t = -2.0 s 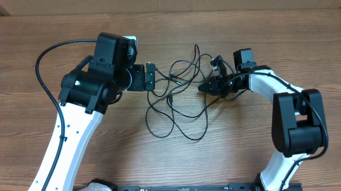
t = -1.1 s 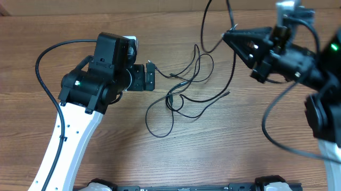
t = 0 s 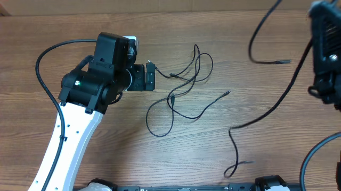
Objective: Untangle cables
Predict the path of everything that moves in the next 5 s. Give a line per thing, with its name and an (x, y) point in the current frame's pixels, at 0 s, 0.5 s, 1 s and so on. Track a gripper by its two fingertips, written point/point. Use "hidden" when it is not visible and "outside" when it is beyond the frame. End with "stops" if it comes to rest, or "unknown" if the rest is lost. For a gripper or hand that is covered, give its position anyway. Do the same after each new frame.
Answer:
long black cable: (274, 82) (299, 58) (318, 98) (321, 99) (319, 98) (324, 107) (327, 112) stops
robot's right gripper: (324, 2)/(324, 2) outside outside outside outside outside outside (313, 60)/(331, 79) (234, 54)/(250, 62) (194, 64)/(210, 67) (202, 65)/(202, 65)

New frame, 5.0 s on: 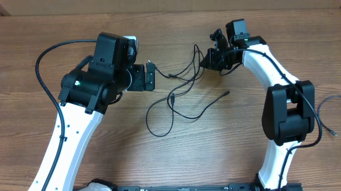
thin black USB cable: (189, 86) (190, 87) (190, 89) (213, 88) (231, 86) (233, 86) stops
short black USB cable: (175, 96) (184, 91) (192, 86) (218, 82) (223, 90) (216, 98) (209, 101) (206, 100) stops
robot's right gripper: (202, 65)/(202, 65) (193, 72)/(193, 72) (205, 40)/(205, 40) (262, 13)/(262, 13) (238, 21)/(238, 21) (212, 57)/(212, 57) (200, 68)/(200, 68) (188, 78)/(206, 67) (220, 56)/(244, 64) (222, 72)/(242, 80) (222, 79)/(238, 86)

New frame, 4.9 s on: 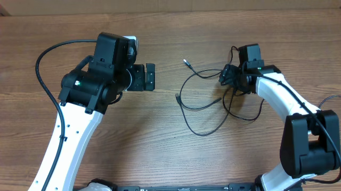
thin black USB cable: (234, 86) (234, 86) (234, 86) (234, 86) (234, 85) (233, 85) (233, 84) (230, 64) (241, 31) (277, 24) (317, 37)
short black USB cable: (205, 99) (205, 99) (205, 99) (205, 99) (205, 99) (205, 99) (204, 99) (205, 91) (207, 82) (208, 85) (208, 85)
robot's right gripper: (222, 77)/(238, 84) (221, 81)/(236, 88) (222, 83)/(234, 89) (223, 82)/(232, 87) (222, 81)/(230, 84) (221, 83)/(228, 86) (224, 86)/(225, 86) (223, 78)/(223, 78) (276, 4)/(276, 4) outside outside

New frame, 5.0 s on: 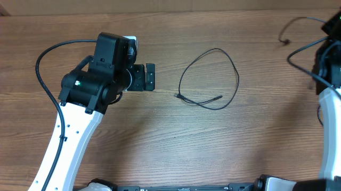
thin black USB cable: (317, 37) (330, 66) (331, 77) (332, 88) (329, 107) stops
short black USB cable: (208, 85) (208, 85) (208, 85) (208, 85) (208, 85) (208, 85) (208, 85) (208, 85) (208, 85) (207, 83) (222, 62)
robot's right gripper: outside outside outside outside outside (340, 60)/outside (278, 45)/(296, 61) (230, 62)/(248, 70) (224, 70)/(241, 79) (228, 74)/(228, 75) (241, 34)/(241, 34)

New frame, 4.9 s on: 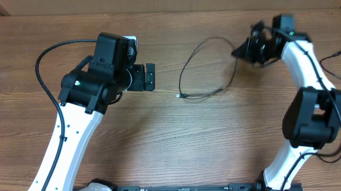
short black USB cable: (207, 74) (281, 13) (298, 27) (315, 40) (332, 53) (318, 56) (303, 65) stops
robot's right gripper: (235, 51)/(235, 51) outside outside outside outside outside (318, 25)/(340, 40) (313, 11)/(337, 25) (265, 14)/(290, 23) (228, 23)/(250, 30) (228, 23)/(250, 30)

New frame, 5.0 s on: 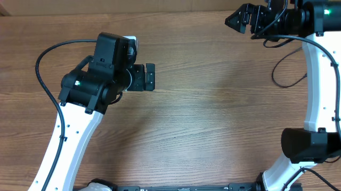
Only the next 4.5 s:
robot's left gripper: (123, 73)/(153, 74) (122, 73)/(152, 74) (124, 74)/(154, 77) (131, 77)/(158, 90) (117, 92)/(145, 102) (106, 101)/(135, 108) (103, 104)/(134, 112) (106, 108)/(134, 117) (101, 109)/(130, 115) (101, 109)/(130, 115)

